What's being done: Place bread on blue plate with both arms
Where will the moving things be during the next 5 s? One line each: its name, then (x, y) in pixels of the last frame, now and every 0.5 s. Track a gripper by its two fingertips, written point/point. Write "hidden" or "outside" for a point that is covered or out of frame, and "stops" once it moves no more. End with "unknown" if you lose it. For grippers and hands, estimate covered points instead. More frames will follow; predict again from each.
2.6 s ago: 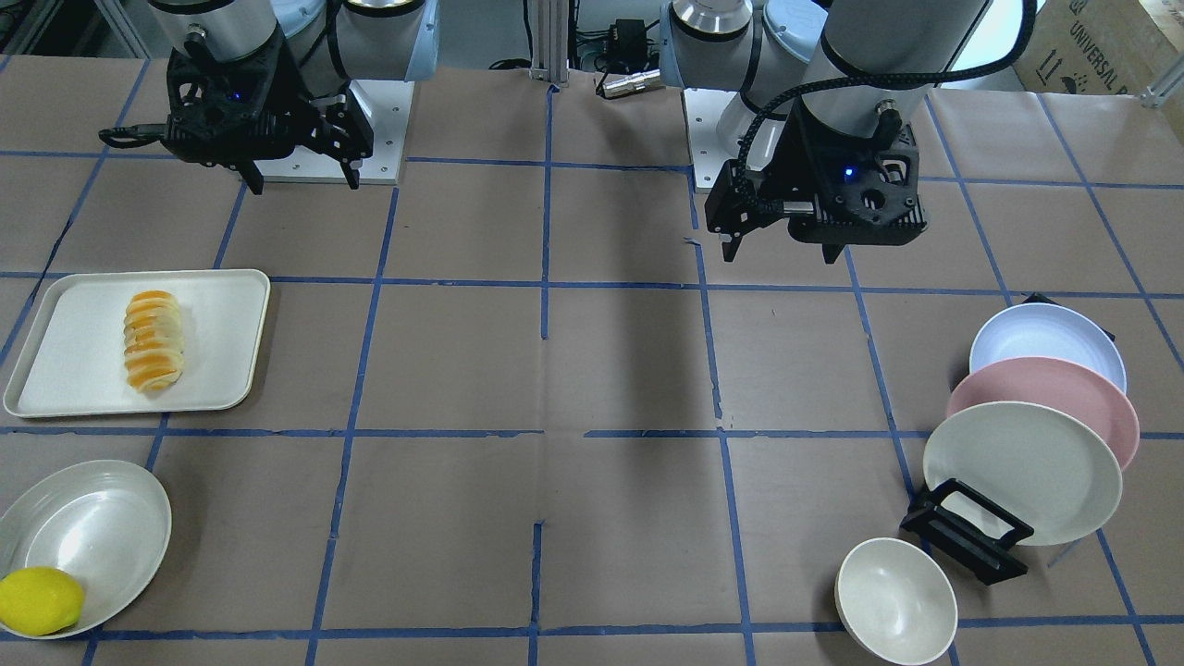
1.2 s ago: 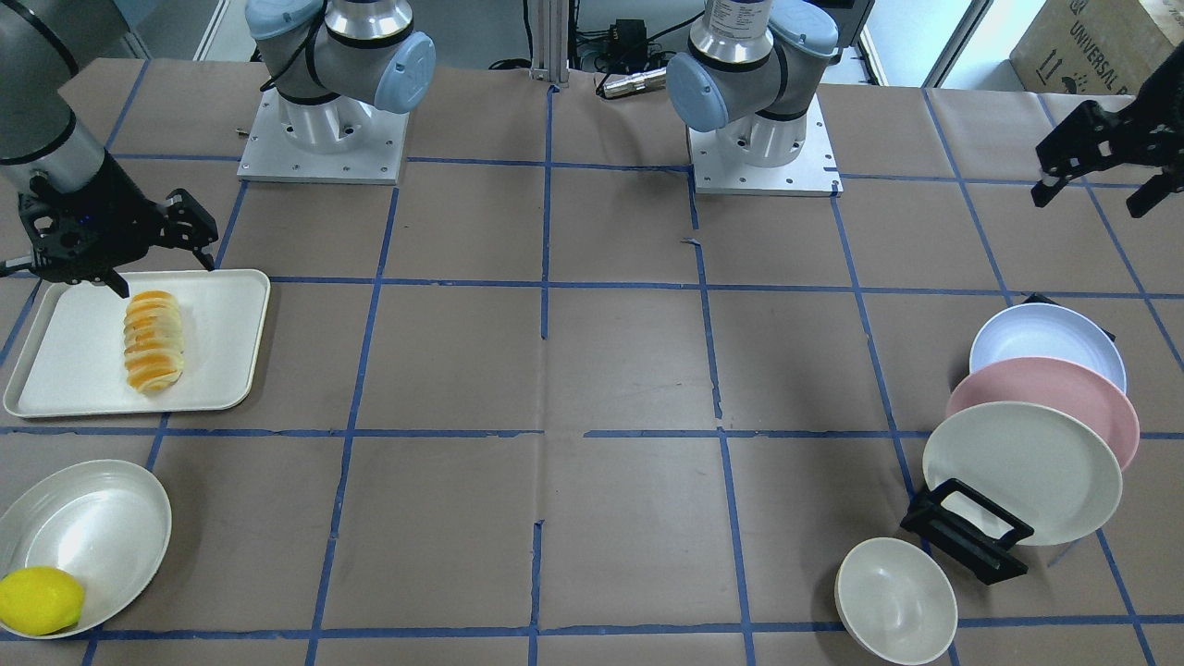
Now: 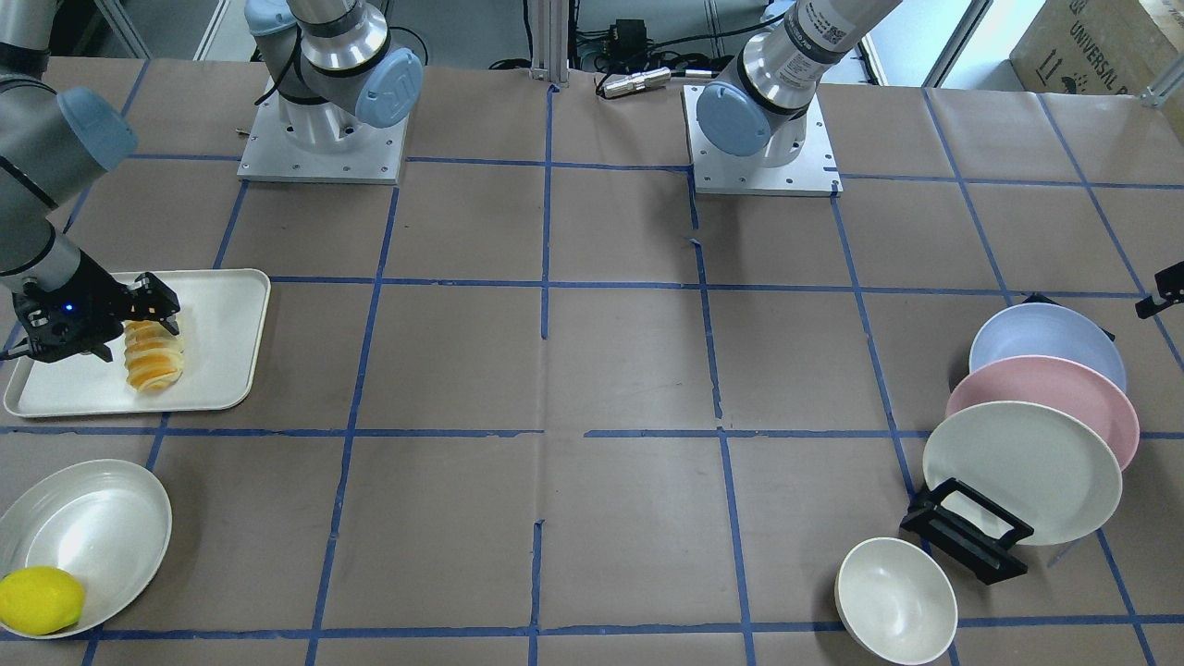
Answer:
striped yellow bread roll: (154, 340) (151, 318) (149, 296) (163, 260) (212, 190) (245, 171) (271, 175) (296, 179) stops
blue plate: (1047, 364) (1046, 363) (1046, 362) (1051, 355) (1071, 338) (1048, 312) (1007, 281) (966, 250) (768, 281) (680, 321) (601, 361)
robot's left gripper: outside/(1141, 311) (1163, 368)/(1111, 349) (1134, 383)/(1090, 365) (1104, 382)/(1098, 379) (1136, 371)/(1132, 370) outside/(1182, 311) outside (1067, 272)/(1062, 270) (848, 309)/(843, 307) (693, 360)/(688, 358) (625, 393)/(622, 392)
robot's right gripper: (173, 330)/(107, 354) (154, 322)/(122, 332) (132, 305)/(124, 307) (160, 253)/(151, 255) (205, 170)/(195, 170) (289, 161)/(280, 161) (300, 165)/(291, 165) stops

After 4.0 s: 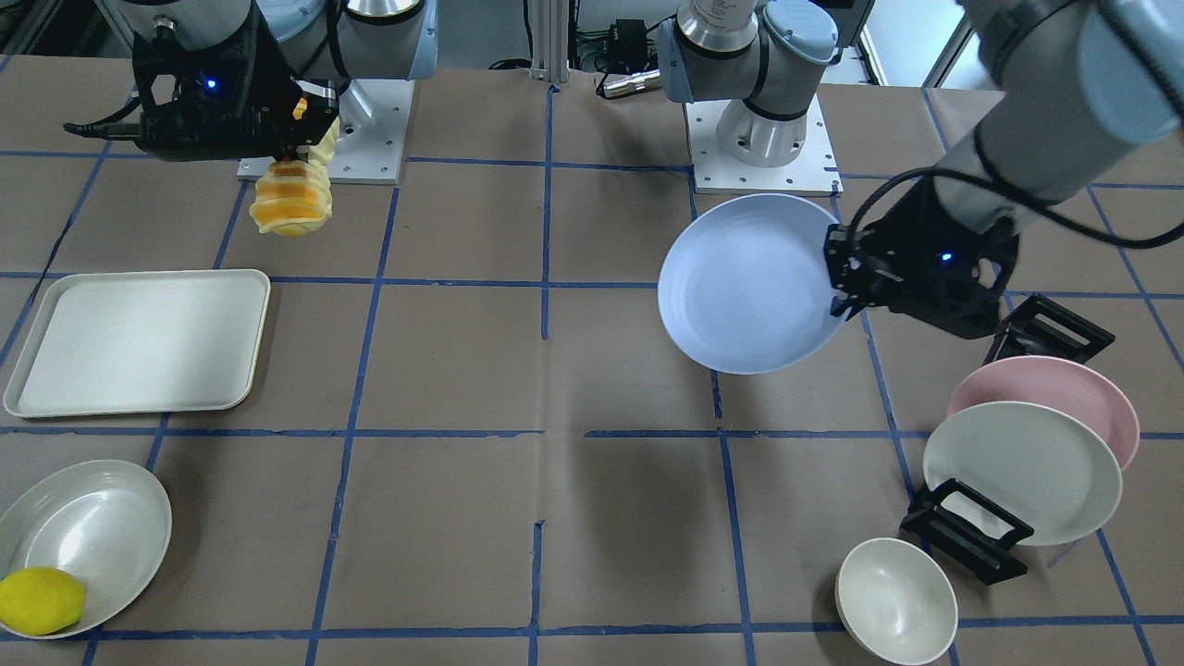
striped yellow bread roll: (296, 179) (299, 182) (301, 185) (317, 200) (374, 258) (466, 360) (510, 413) (522, 424) (534, 435) stops
blue plate: (753, 283) (674, 324) (595, 364) (541, 402) (545, 425) stops
robot's left gripper: (833, 313)/(829, 311) (684, 363)/(680, 362) (623, 395)/(620, 394) (605, 426)/(600, 424) (637, 444)/(598, 432) (767, 380)/(684, 366) (821, 293)/(729, 283) (842, 266)/(748, 257) (862, 252)/(770, 245) stops
robot's right gripper: (302, 164)/(292, 165) (303, 164)/(293, 165) (304, 164)/(295, 164) (313, 182)/(304, 183) (371, 235)/(362, 235) (472, 335)/(464, 336) (510, 404)/(503, 404) (528, 430)/(513, 430) (543, 415)/(480, 414) (454, 352)/(375, 361) (326, 185)/(240, 200)

